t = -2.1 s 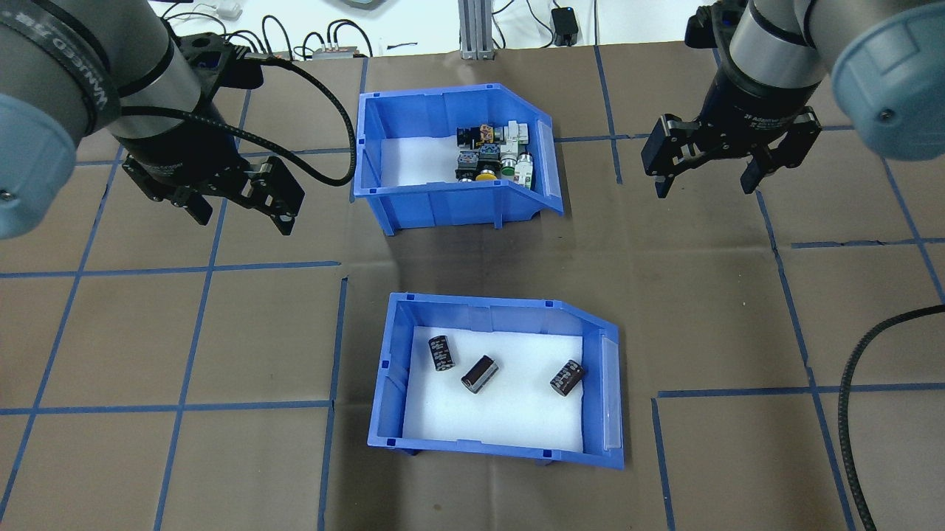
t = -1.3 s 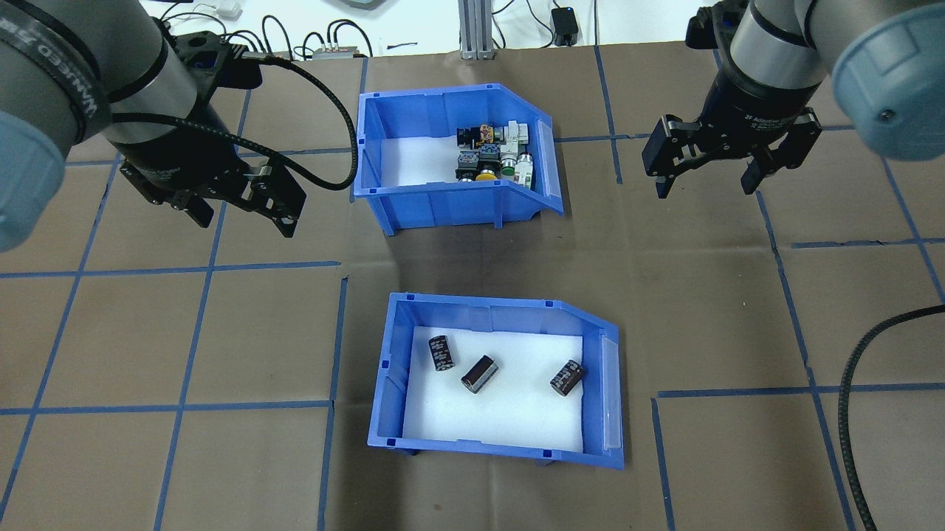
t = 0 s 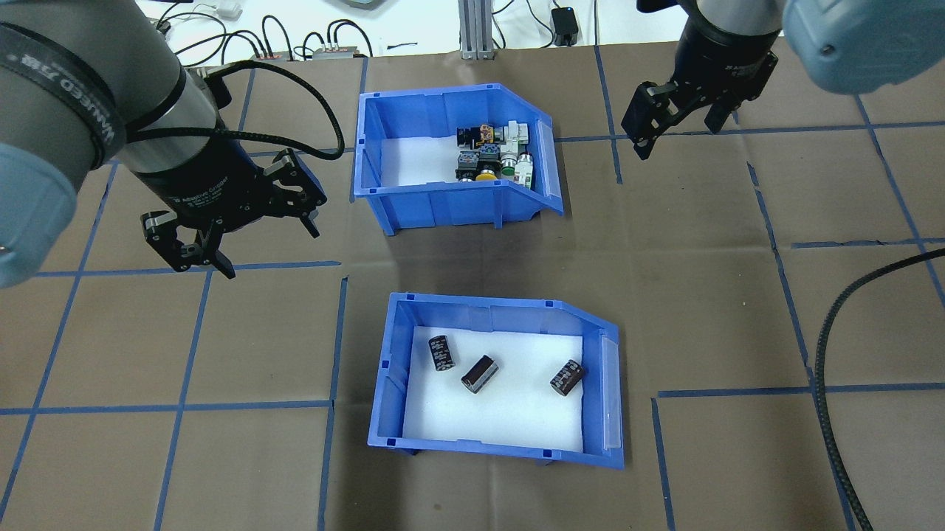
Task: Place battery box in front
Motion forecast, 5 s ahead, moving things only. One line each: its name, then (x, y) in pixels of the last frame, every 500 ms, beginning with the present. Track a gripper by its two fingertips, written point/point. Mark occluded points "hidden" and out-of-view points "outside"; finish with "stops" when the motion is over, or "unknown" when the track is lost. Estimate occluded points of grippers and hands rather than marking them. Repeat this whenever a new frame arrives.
blue bin with black batteries: (496, 379) (496, 379) (496, 379) (496, 379) (496, 379) (496, 379) (496, 379) (495, 382) (474, 375) (396, 333) (362, 252)
blue bin with push-button switches: (456, 158) (456, 158) (456, 158) (456, 158) (456, 158) (456, 158) (458, 156) (500, 112) (623, 73) (744, 93) (788, 151)
robot's left gripper: (234, 271)/(311, 233) (271, 370)/(323, 300) (359, 444)/(377, 362) (432, 487)/(434, 407) (459, 497)/(456, 420) (472, 498)/(468, 427) (477, 473)/(475, 450) (480, 453)/(480, 453) (454, 448)/(454, 448) (367, 410)/(367, 410) (336, 316)/(336, 316)
robot's right gripper: (641, 153)/(707, 129) (560, 140)/(602, 96) (467, 143)/(484, 92) (428, 189)/(434, 140) (418, 227)/(420, 180) (429, 213)/(430, 205) (438, 199)/(438, 197) (481, 148)/(481, 146) (610, 109)/(610, 107) (739, 130)/(739, 128) (808, 199)/(807, 197)

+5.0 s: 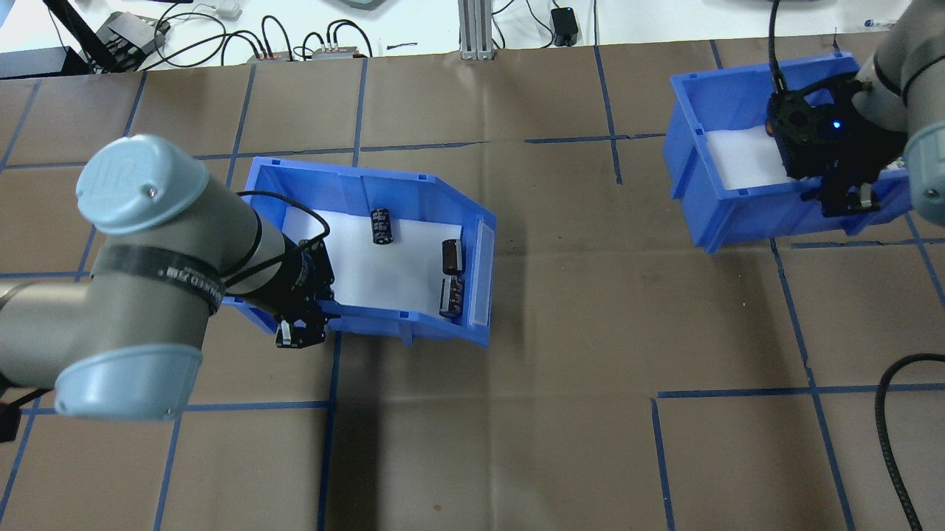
blue bin with black batteries: (362, 251) (396, 171) (450, 142) (492, 131) (505, 138) (503, 154) stops
blue bin with push-button switches: (789, 152) (811, 174) (805, 189) (794, 202) (788, 207) (785, 227) (756, 266) (717, 306) (662, 331) (613, 343) (559, 335)
robot's left gripper: (336, 314)/(336, 314) (374, 221)/(374, 221) (443, 177)/(443, 177) (480, 168)/(480, 164) (489, 185)/(490, 141) (463, 167)/(465, 119) (377, 155)/(392, 101) (264, 150)/(312, 102) (198, 133)/(271, 116) (183, 123)/(258, 122) (190, 159)/(270, 159)
robot's right gripper: (809, 200)/(808, 198) (835, 228)/(834, 226) (824, 248)/(823, 246) (812, 260)/(811, 258) (803, 260)/(802, 257) (799, 275)/(798, 272) (776, 342)/(775, 338) (724, 373)/(723, 368) (658, 402)/(658, 397) (597, 414)/(597, 409) (538, 405)/(538, 401)

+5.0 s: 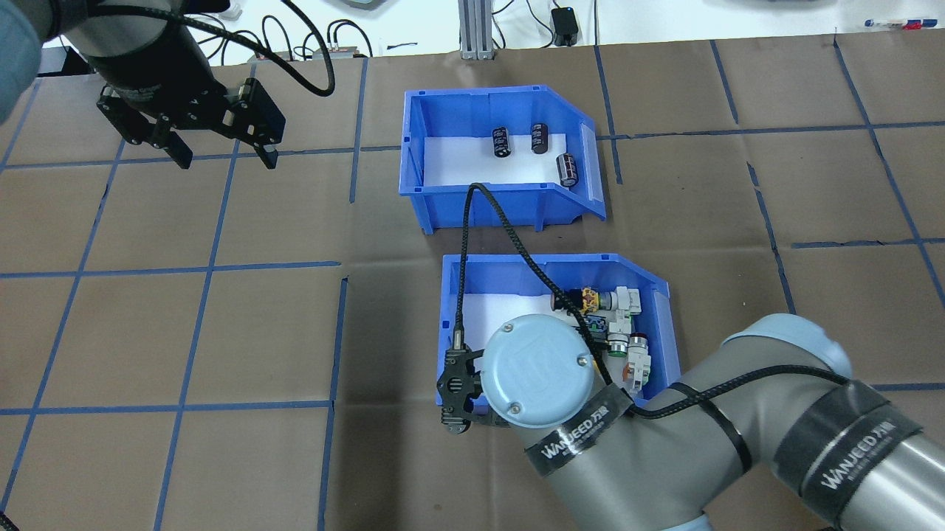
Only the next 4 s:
blue bin with push-button switches: (558, 335) (538, 335) (540, 342) stops
robot's left gripper: (191, 160)/(270, 160) (204, 193)/(283, 194) (199, 193)/(279, 195) (202, 193)/(281, 195) (202, 186)/(280, 188) stops
robot's right gripper: (537, 405)/(537, 401) (515, 402)/(515, 398) (519, 442)/(517, 374) (515, 432)/(513, 363) (531, 382)/(538, 310) (609, 281)/(651, 221) (660, 184)/(735, 161) (658, 180)/(736, 179) (659, 186)/(737, 188)

